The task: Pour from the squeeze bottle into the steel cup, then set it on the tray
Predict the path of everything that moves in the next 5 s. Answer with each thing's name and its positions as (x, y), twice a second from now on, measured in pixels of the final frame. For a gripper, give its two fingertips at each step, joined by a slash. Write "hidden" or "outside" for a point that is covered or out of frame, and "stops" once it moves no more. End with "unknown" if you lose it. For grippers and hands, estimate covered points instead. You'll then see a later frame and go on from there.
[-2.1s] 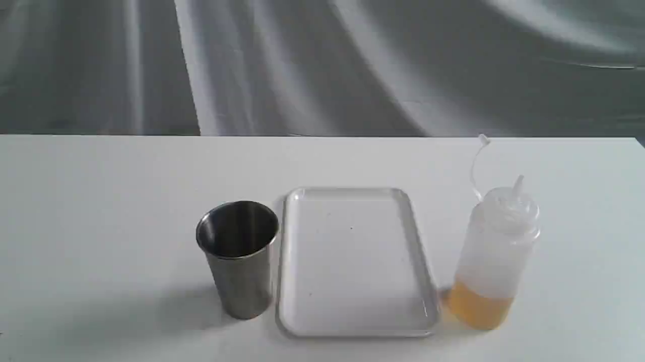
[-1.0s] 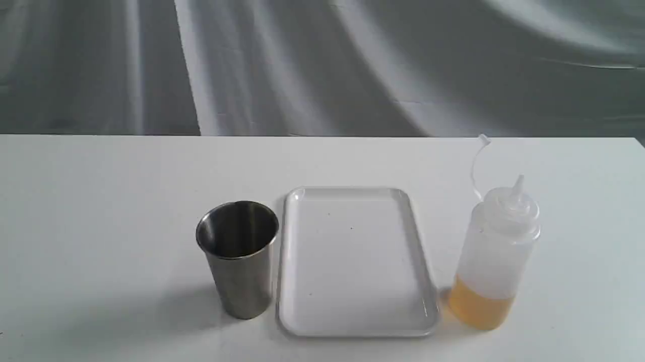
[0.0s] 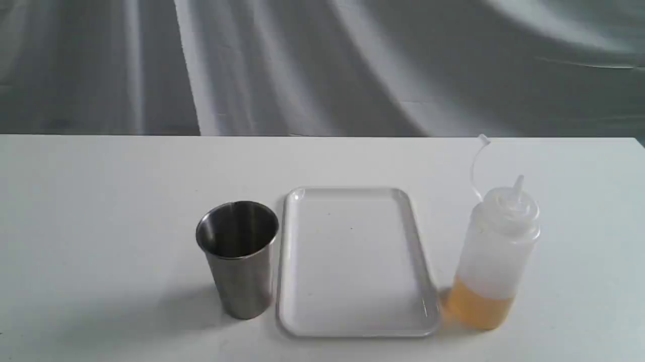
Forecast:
robot's right gripper: outside outside outside (580, 187)/(580, 187) (581, 297)/(581, 297) (566, 320)/(566, 320) (553, 336)/(566, 333) (508, 324)/(603, 313) (508, 322)/(603, 311) (495, 320)/(586, 309) (465, 287)/(549, 278)

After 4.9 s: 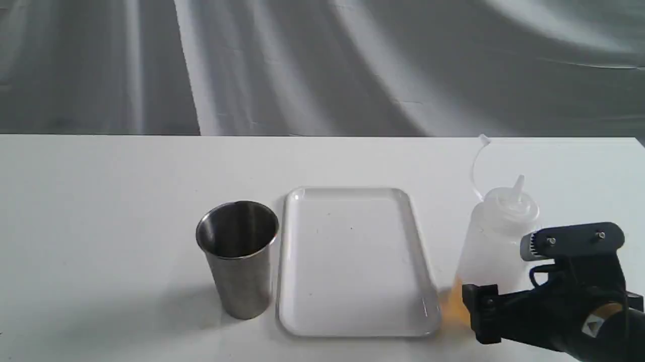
translucent squeeze bottle with amber liquid: (495, 257) (496, 257) (500, 253) (505, 240) (505, 189) (502, 114) (452, 114) (375, 167) (348, 176) stops
robot's right gripper: (471, 295)/(556, 286) (454, 277)/(536, 268) (467, 276)/(522, 270) (468, 275)/(523, 269) (477, 249)/(534, 233) (463, 178)/(517, 151) (422, 147)/(473, 104) (365, 199)/(402, 147) (359, 211)/(381, 151) (360, 218)/(374, 157) (377, 206)/(387, 144)

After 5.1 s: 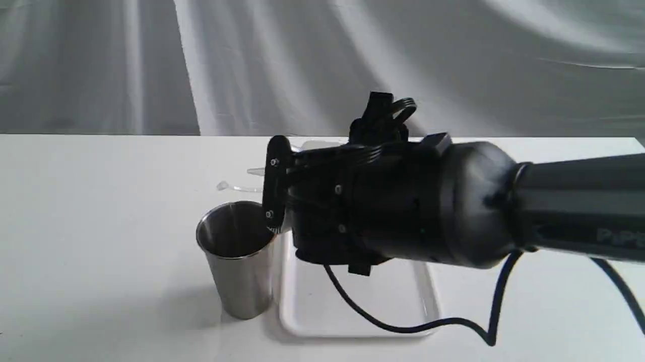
translucent squeeze bottle with amber liquid: (348, 173) (348, 147) (345, 118) (339, 106) (337, 102) (338, 102) (338, 102) (336, 104) (333, 108) (345, 126) (380, 99)
robot's right gripper: (377, 207)/(385, 145) (370, 174)/(367, 113) (369, 141)/(356, 81) (366, 125)/(340, 69) (367, 117)/(333, 65) (368, 117)/(333, 64) (369, 116)/(331, 65) (370, 115)/(331, 66) (361, 122)/(337, 64) (363, 155)/(369, 94) (357, 147)/(410, 106)

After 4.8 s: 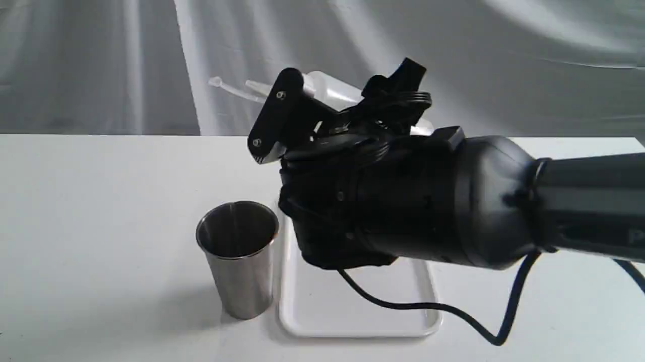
translucent squeeze bottle with amber liquid: (355, 123) (417, 64) (445, 31) (442, 17) (406, 10) (386, 106) (356, 165) (353, 187) (351, 202) (348, 208) (348, 213)
robot's right gripper: (358, 158)/(392, 104) (394, 100)/(461, 72) (409, 41)/(485, 33) (408, 40)/(478, 36) (368, 34)/(428, 27) (354, 129)/(407, 120) (326, 193)/(374, 178) (326, 214)/(373, 198) (326, 230)/(372, 213) (326, 235)/(371, 216) (327, 240)/(372, 221)

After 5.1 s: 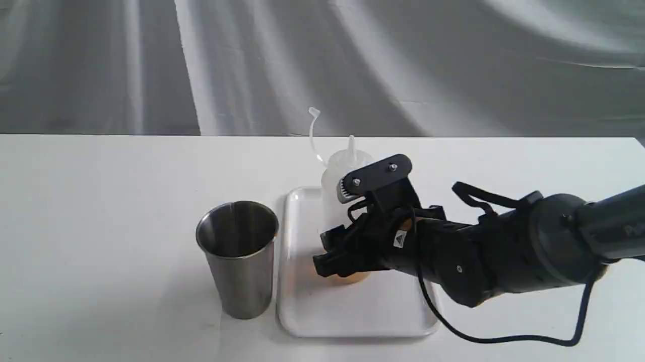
robot's right gripper: (327, 240)/(372, 221) (328, 241)/(372, 221) (316, 245)/(382, 215) (315, 170)/(389, 141) outside outside outside outside outside outside outside

